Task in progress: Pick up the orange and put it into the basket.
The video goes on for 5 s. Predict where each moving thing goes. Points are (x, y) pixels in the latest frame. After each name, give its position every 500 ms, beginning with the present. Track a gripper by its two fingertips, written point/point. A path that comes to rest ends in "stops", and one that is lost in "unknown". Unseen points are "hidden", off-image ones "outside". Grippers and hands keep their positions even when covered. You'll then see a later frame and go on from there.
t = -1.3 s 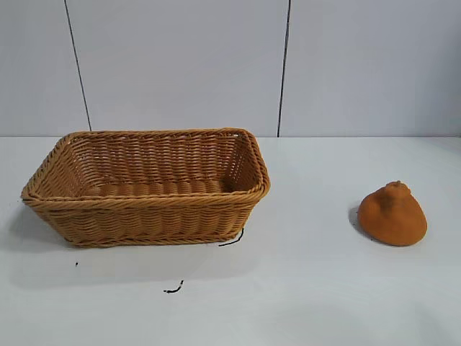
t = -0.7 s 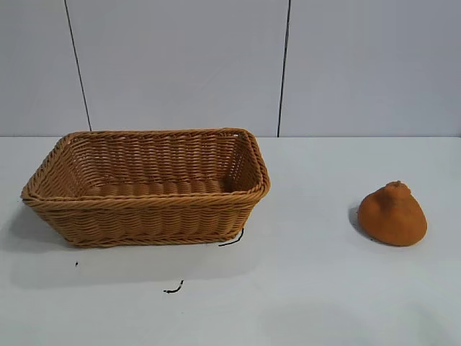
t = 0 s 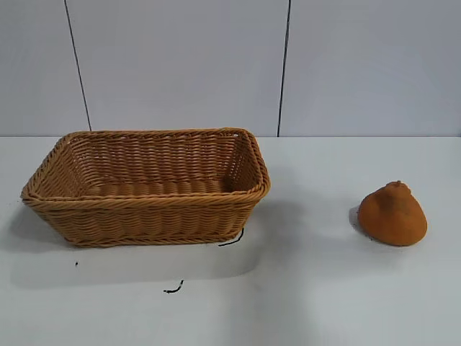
orange pear-shaped fruit: (393, 216) (393, 214) (394, 211) (354, 181) (288, 132) (221, 84) (190, 130) (171, 187) stops
black robot gripper: outside outside (389, 213)/(422, 202) (349, 184)/(382, 172) (283, 136)/(314, 122) (217, 88)/(247, 72) (167, 118)/(212, 103) (146, 153)/(207, 141) (226, 132)/(289, 124) (306, 111)/(371, 106) (373, 93)/(440, 91)

